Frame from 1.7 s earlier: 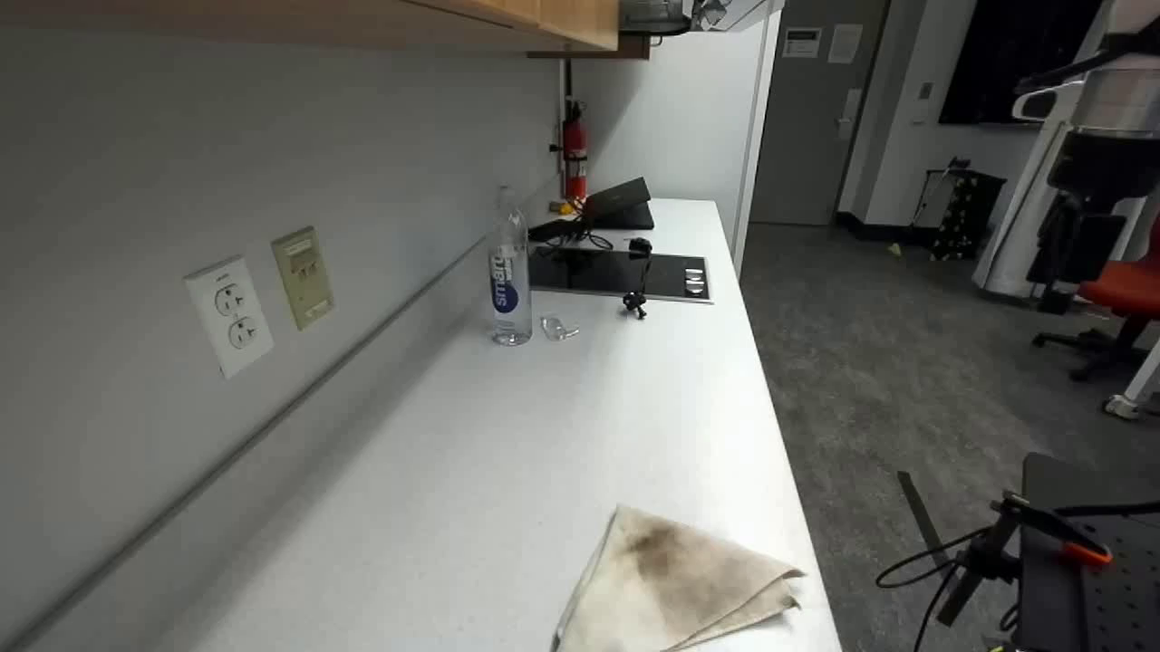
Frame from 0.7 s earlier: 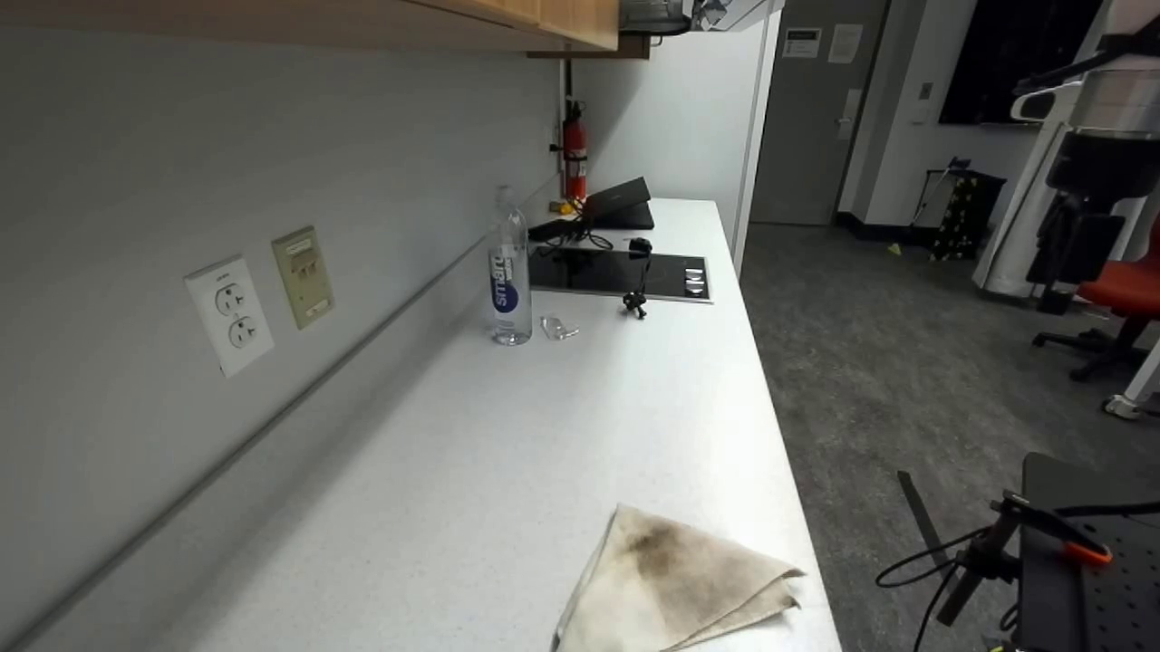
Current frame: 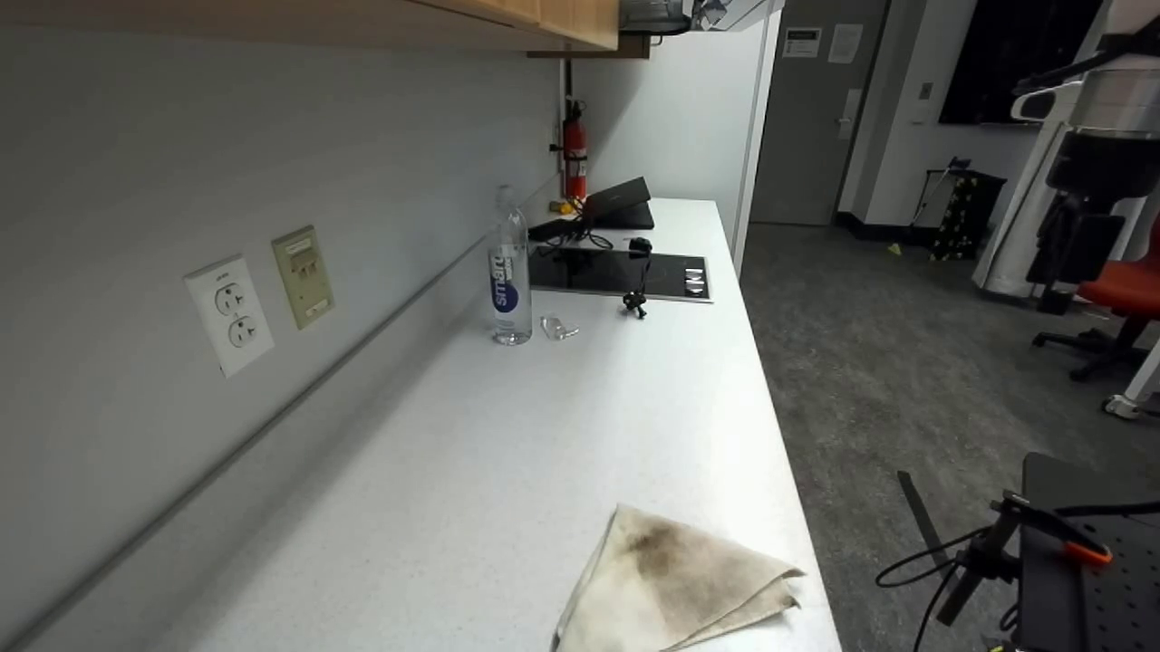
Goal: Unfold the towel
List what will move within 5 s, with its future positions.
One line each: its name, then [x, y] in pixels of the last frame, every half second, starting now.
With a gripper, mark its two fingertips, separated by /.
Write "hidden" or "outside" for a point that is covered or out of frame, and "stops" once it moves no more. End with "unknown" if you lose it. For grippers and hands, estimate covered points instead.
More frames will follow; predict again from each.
gripper: [1040, 279]/[1050, 308] [1022, 255]/[1027, 281] [971, 236]/[968, 256] [964, 230]/[966, 249] [942, 247]/[960, 265] [944, 263]/[973, 279] [941, 266]/[972, 283] [895, 302]/[942, 323] [839, 338]/[901, 366] [822, 362]/[889, 396] [828, 368]/[883, 404]

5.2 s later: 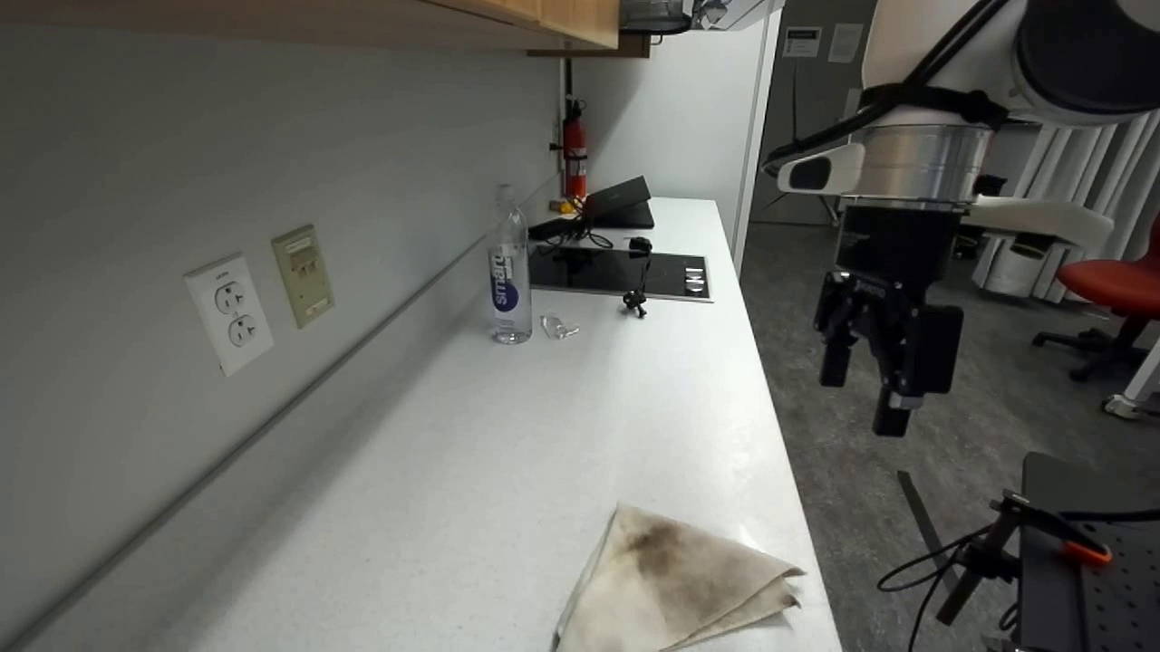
gripper: [832, 384]/[883, 430] [787, 448]/[838, 525] [739, 480]/[781, 567] [726, 481]/[764, 569] [672, 540]/[697, 644] [623, 615]/outside [599, 625]/outside [582, 639]/outside outside outside outside

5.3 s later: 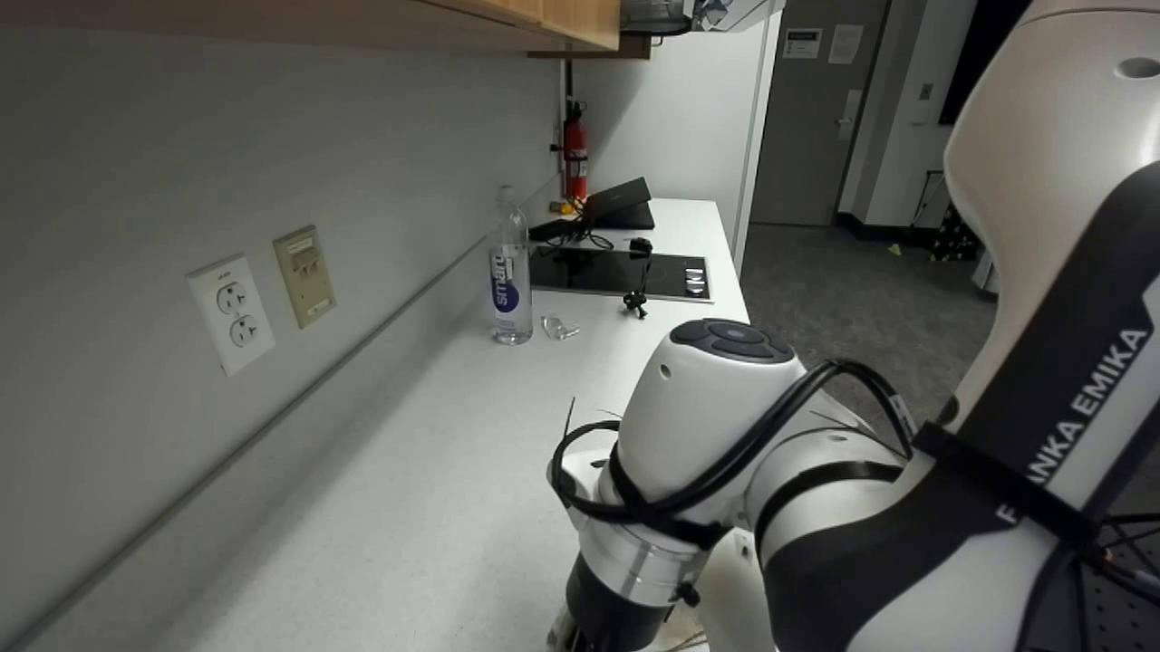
stained beige towel: [660, 590] [659, 591] [657, 594] [656, 592] [657, 581] [660, 566] [668, 548] stops
gripper: [576, 650]/outside outside outside outside [602, 591]/[602, 591] [645, 456]/[645, 456] [685, 404]/[685, 404] [710, 386]/[704, 403] [722, 374]/[702, 426] [738, 421]/[716, 485] [763, 465]/[749, 527]

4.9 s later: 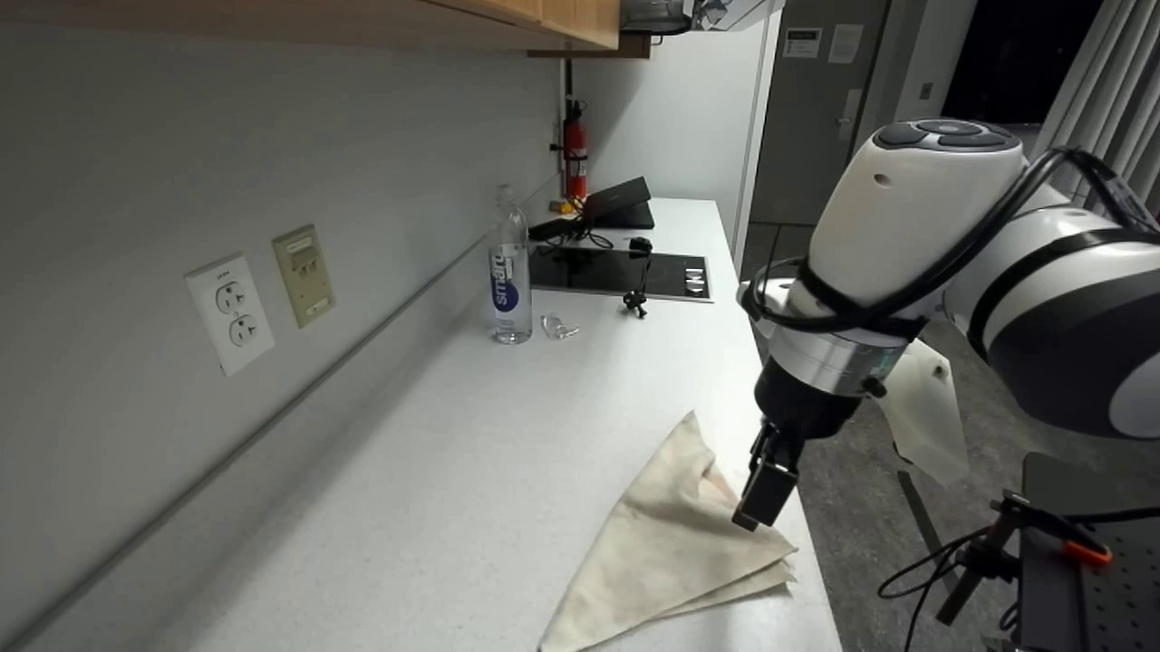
gripper: [758, 457]/[743, 521] [766, 467]/[751, 529] [771, 483]/[761, 546] [753, 496]/[745, 556] [739, 531]/[733, 563] [736, 532]/[734, 542] [744, 515]/[736, 558] [748, 526]/[745, 546] [757, 515]/[754, 553] [760, 516]/[757, 549] [758, 532]/[758, 534]

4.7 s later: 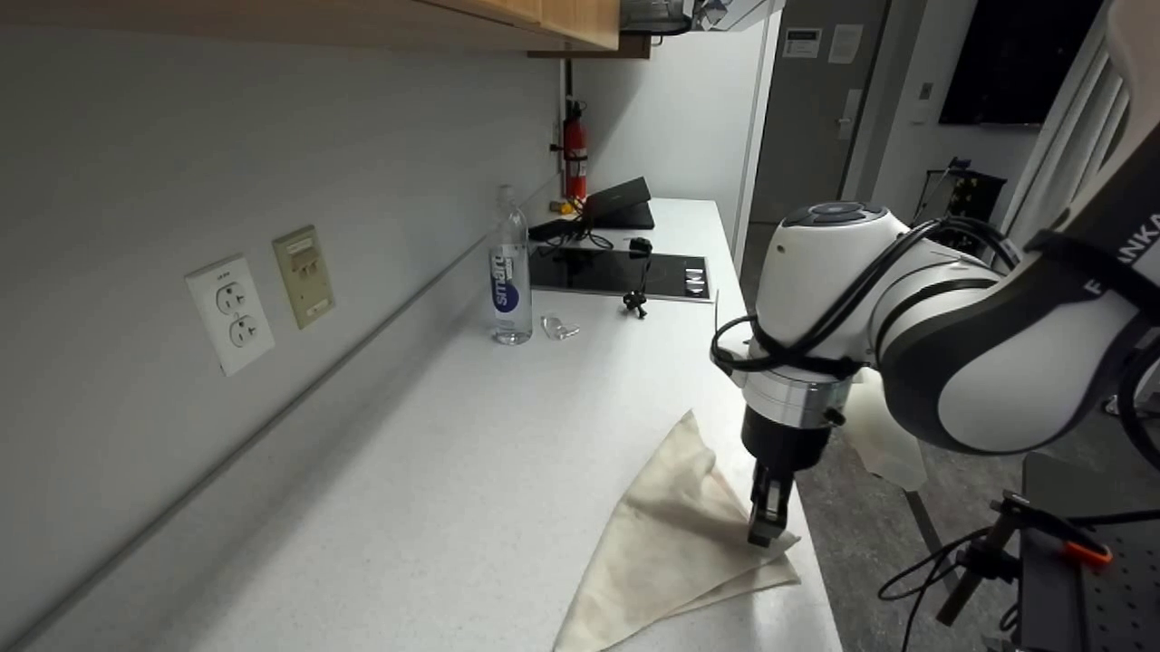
stained beige towel: [674, 545] [676, 543] [678, 542] [672, 530] [660, 525] [648, 525] [634, 522] stops
gripper: [759, 525]/[757, 541] [756, 530]/[756, 532] [698, 460]/[698, 461] [630, 421]/[630, 422] [591, 412]/[590, 413] [571, 409]/[564, 419] [557, 386]/[529, 426] [574, 414]/[538, 469] [647, 420]/[623, 484] [719, 367]/[705, 435] [748, 338]/[738, 406]

